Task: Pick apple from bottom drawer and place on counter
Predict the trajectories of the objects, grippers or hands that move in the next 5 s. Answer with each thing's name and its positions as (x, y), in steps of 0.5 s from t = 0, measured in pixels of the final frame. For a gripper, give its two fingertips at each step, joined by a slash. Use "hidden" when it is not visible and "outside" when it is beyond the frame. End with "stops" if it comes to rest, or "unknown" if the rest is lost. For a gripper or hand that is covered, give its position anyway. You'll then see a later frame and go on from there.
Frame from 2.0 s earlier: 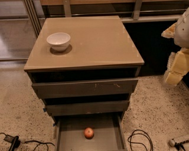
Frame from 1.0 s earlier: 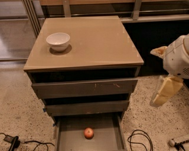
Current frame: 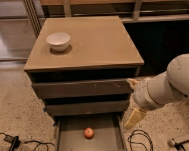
robot gripper: (127, 80)/(126, 128) (122, 86)/(119, 133) (114, 96)/(111, 139) (109, 103)/(105, 143) (107, 107)/(103, 144) (106, 109)/(104, 143) (106, 112)/(102, 143) (103, 113)/(100, 143) (99, 115)/(95, 144) (96, 118)/(92, 145) (94, 120)/(91, 146)

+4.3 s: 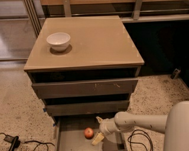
robot gripper: (97, 117)/(92, 145) (95, 119)/(91, 145) (93, 121)/(90, 146) (91, 122)/(88, 146) (89, 123)/(85, 146) (88, 123)/(84, 146) (90, 122)/(85, 145) (91, 122)/(87, 145) (91, 123)/(87, 144) (90, 125)/(87, 142) (89, 126)/(86, 141)

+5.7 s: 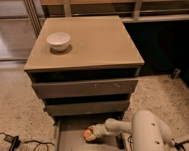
red apple: (88, 134) (90, 134) (93, 133) (99, 130) (109, 123) (109, 122) (108, 117) (111, 105) (114, 94) (114, 86) (114, 78)
robot gripper: (88, 128)/(86, 140) (90, 128)/(88, 140) (93, 127)/(91, 140) (99, 123)/(97, 137) (109, 115)/(107, 129) (108, 115)/(106, 129) (107, 108)/(106, 124) (110, 96)/(109, 114) (113, 84)/(111, 104) (113, 76)/(111, 96) (113, 68)/(112, 88)

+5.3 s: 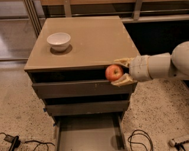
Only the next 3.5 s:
red apple: (114, 73) (112, 55) (106, 46) (99, 42) (97, 43) (97, 46) stops
robot gripper: (113, 62)/(112, 83) (109, 44)/(110, 65) (103, 35)/(104, 55) (96, 33)/(98, 51) (94, 35)/(96, 51) (94, 38)/(96, 53) stops

